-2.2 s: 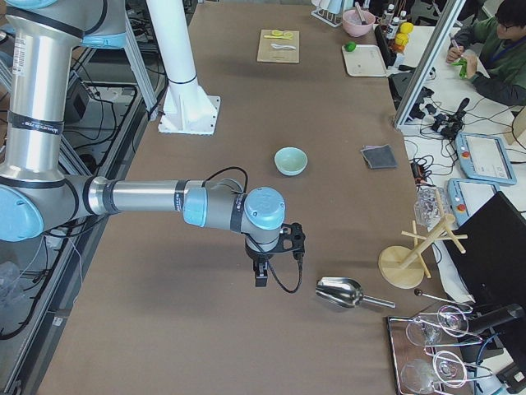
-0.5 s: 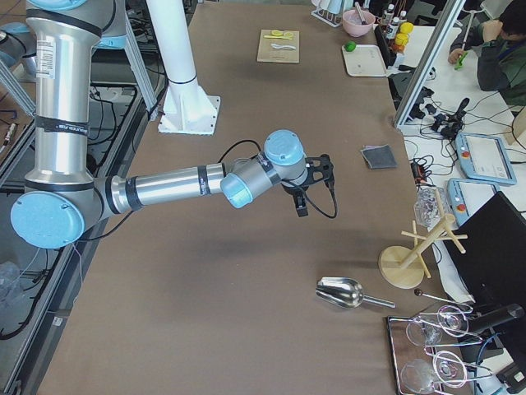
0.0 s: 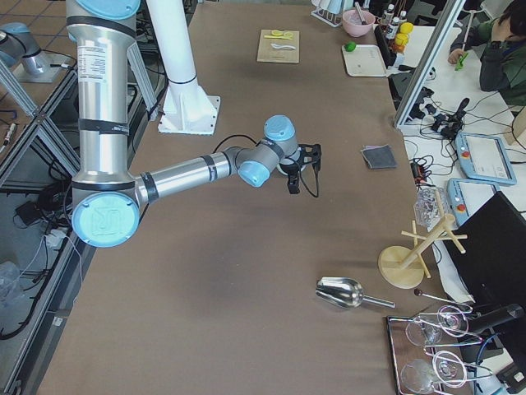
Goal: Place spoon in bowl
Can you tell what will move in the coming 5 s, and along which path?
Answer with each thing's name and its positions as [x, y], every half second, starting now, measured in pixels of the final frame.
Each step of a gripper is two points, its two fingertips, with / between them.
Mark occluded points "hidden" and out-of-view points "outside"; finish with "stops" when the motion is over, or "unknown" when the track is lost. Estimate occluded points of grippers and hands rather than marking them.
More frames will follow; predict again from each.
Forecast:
mint green bowl: [291, 161] [292, 158] [293, 154] [292, 133] [291, 108] hidden hidden [292, 107] stops
left gripper: [294, 194]/[294, 190] [288, 183]/[289, 178] [281, 171]/[283, 166] [278, 146]/[281, 141] [277, 116]/[280, 113] [293, 127]/[295, 123] [311, 142]/[312, 138] [327, 165]/[327, 160] [319, 201]/[318, 197] [308, 234]/[308, 230] [302, 254]/[301, 249]
right gripper: outside outside outside outside outside outside outside [290, 22]/[290, 20] [290, 33]/[290, 30] [289, 41]/[289, 38] [288, 47]/[288, 44]

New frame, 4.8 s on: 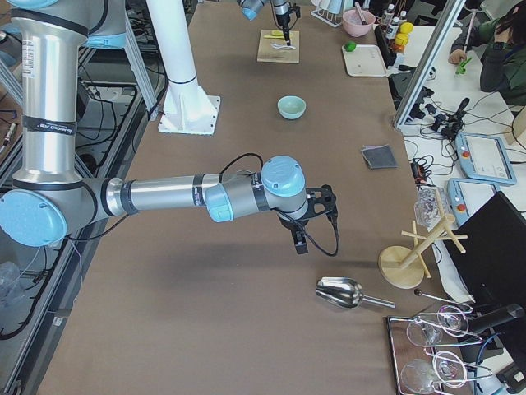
white spoon: [283, 47] [283, 47] [283, 48] [290, 66] [296, 85] [297, 94] [298, 102] [298, 106] stops
left gripper: [302, 253]/[302, 249] [301, 255]/[300, 250] [299, 258]/[298, 253] [289, 269]/[289, 264] [280, 281]/[279, 275] [275, 284]/[274, 279] [271, 287]/[271, 282] [265, 292]/[266, 286] [261, 292]/[262, 287] [262, 278]/[263, 273] [263, 264]/[264, 260]
right gripper: [288, 46]/[288, 43] [288, 47]/[288, 45] [288, 50]/[288, 48] [295, 68]/[295, 65] [302, 85]/[302, 82] [302, 89]/[302, 86] [302, 92]/[301, 88] [303, 72]/[302, 69] [304, 39]/[304, 37] outside outside

